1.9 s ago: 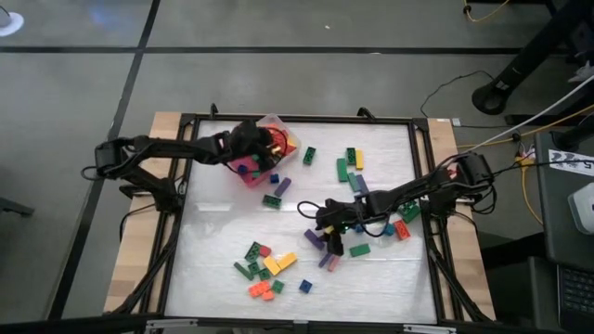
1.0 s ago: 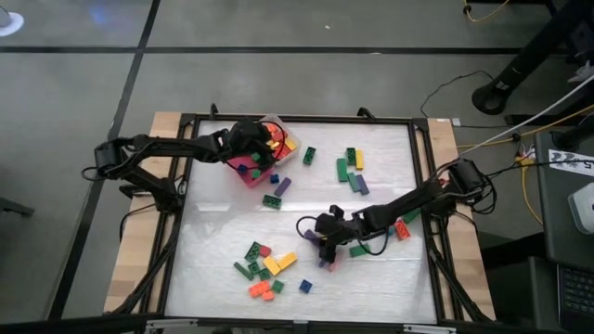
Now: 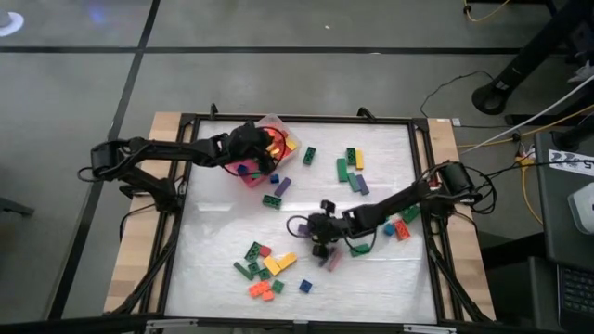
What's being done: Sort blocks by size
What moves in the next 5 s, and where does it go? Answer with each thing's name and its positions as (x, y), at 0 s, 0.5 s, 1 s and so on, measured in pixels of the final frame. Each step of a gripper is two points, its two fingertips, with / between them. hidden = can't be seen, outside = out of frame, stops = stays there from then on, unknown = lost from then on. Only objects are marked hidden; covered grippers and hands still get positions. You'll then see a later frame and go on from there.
purple rectangular block: (308, 231) (288, 180) (284, 148) (284, 146) (283, 147) (283, 147) (283, 147) hidden hidden hidden hidden
dark green studded brick: (272, 201) (272, 201) (272, 201) (272, 201) (272, 201) (272, 201) hidden hidden hidden (283, 140) (283, 140)
robot's left gripper: (274, 139)/(280, 150) (260, 169)/(264, 181) (260, 185)/(262, 197) (270, 190)/(270, 202) (274, 196)/(273, 208) (273, 198)/(272, 209) (284, 197)/(283, 204) (289, 158)/(291, 165) (277, 134)/(281, 142) stops
robot's right gripper: (306, 232)/(307, 226) (284, 170)/(285, 163) (277, 137)/(279, 130) (278, 137)/(281, 127) (301, 139)/(303, 129) (326, 167)/(326, 157) (336, 205)/(336, 195) (349, 221)/(349, 211) (342, 226)/(343, 216) (337, 229)/(340, 219) (334, 231)/(337, 222)

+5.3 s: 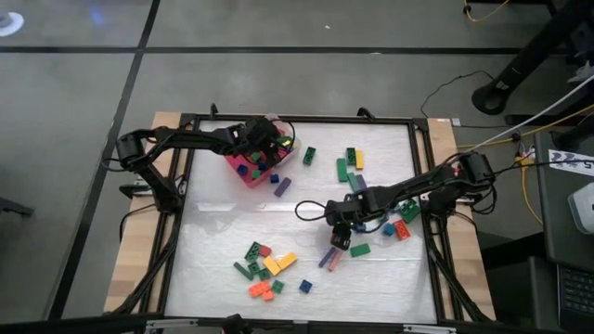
robot's left gripper: (273, 135)/(279, 145) (272, 136)/(278, 146) (272, 136)/(278, 146) (272, 136)/(278, 146) (272, 136)/(278, 146) (272, 136)/(278, 146) (272, 136)/(278, 146) (272, 136)/(278, 146) (272, 136)/(278, 146) (273, 136)/(278, 146) (258, 146)/(264, 157)
robot's right gripper: (335, 233)/(338, 224) (334, 238)/(337, 229) (335, 242)/(337, 233) (333, 239)/(336, 230) (335, 230)/(338, 221) (335, 230)/(338, 221) (335, 228)/(338, 219) (338, 223)/(341, 213) (342, 220)/(345, 210) (339, 222)/(340, 214) (302, 203)/(302, 195)

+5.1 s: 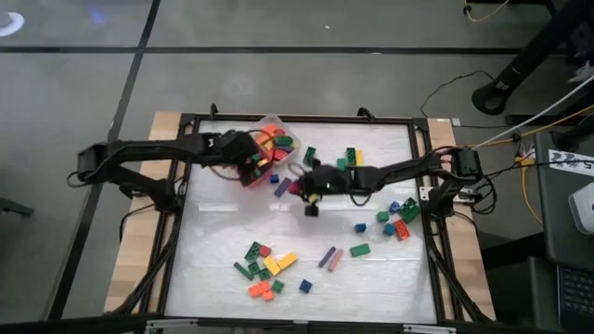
red cube: (293, 188) (261, 162) hidden hidden (249, 177) stops
robot's left gripper: (251, 153)/(256, 164) (238, 181)/(244, 192) (241, 205)/(245, 217) (257, 234)/(256, 247) (253, 236)/(256, 248) (252, 241)/(256, 251) (254, 244)/(259, 254) (253, 245)/(260, 254) (254, 246)/(260, 254) (254, 245)/(261, 254) (256, 242)/(263, 248)
robot's right gripper: (292, 192)/(292, 184) (257, 168)/(258, 160) (253, 170)/(256, 156) (298, 173)/(298, 158) (315, 186)/(314, 171) (324, 203)/(322, 187) (332, 200)/(329, 183) (342, 195)/(339, 179) (349, 176)/(351, 157) (350, 186)/(353, 169) (343, 208)/(344, 193)

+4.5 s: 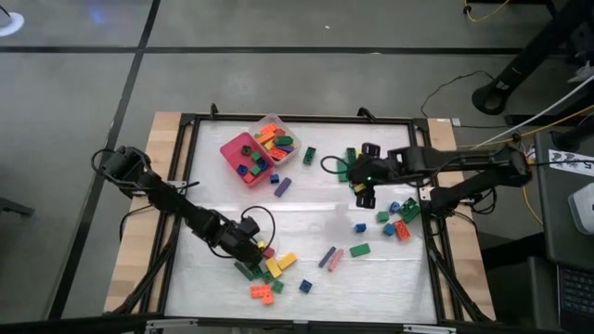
robot's left gripper: (254, 245)/(261, 254) (256, 242)/(263, 248) (264, 231)/(267, 233) (277, 179)/(279, 182) (274, 129)/(278, 133) (271, 128)/(274, 131) (270, 125)/(277, 131) (270, 125)/(278, 133) (262, 127)/(269, 136) (259, 131)/(265, 140) (251, 134)/(259, 142)
robot's right gripper: (350, 186)/(353, 169) (343, 208)/(344, 193) (340, 218)/(339, 203) (340, 221)/(338, 206) (337, 197)/(343, 184) (344, 171)/(354, 164) (341, 164)/(352, 157) (345, 154)/(357, 149) stops

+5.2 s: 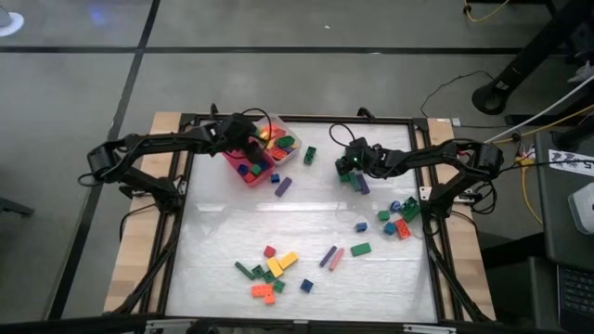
dark green studded brick: hidden hidden (336, 162) (319, 142) (296, 132) (284, 131) stops
robot's left gripper: (250, 135)/(257, 143) (254, 140)/(262, 148) (260, 148)/(266, 156) (265, 158)/(271, 167) (268, 166)/(273, 176) (270, 173)/(274, 185) (270, 173)/(274, 185) (270, 174)/(274, 185) (273, 174)/(275, 186) stops
robot's right gripper: (343, 158)/(355, 153) (345, 156)/(357, 152) (345, 156)/(350, 154) (319, 138)/(325, 135) (291, 131)/(296, 127) (283, 132)/(288, 128) (282, 131)/(287, 127) (283, 130)/(288, 126) (280, 133)/(290, 125) (286, 130)/(295, 119) (301, 134)/(310, 121)

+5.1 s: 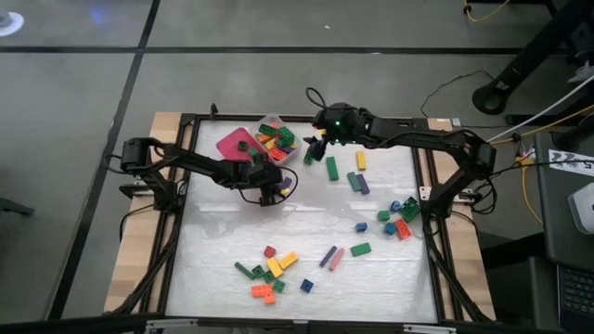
small blue cube: hidden hidden hidden (257, 160) (256, 158) hidden (239, 161) stops
long purple block: (283, 186) (284, 187) (285, 188) (285, 188) (285, 188) (285, 189) (284, 190) (278, 186) hidden (275, 137) (277, 137)
robot's left gripper: (277, 173)/(278, 184) (278, 179)/(278, 186) (277, 174)/(278, 178) (249, 155)/(252, 160) (242, 152)/(248, 160) (247, 155)/(253, 163) (255, 178)/(260, 186) (251, 200)/(254, 208) (247, 217)/(249, 226) (244, 227)/(247, 236) (243, 255)/(240, 266)
robot's right gripper: (304, 138)/(313, 126) (312, 158)/(318, 144) (300, 187)/(299, 171) (291, 191)/(287, 176) (289, 191)/(284, 176) (290, 195)/(284, 180) (294, 196)/(293, 191) (278, 181)/(278, 177) (275, 145)/(275, 141) (281, 136)/(282, 130) (287, 149)/(287, 143)

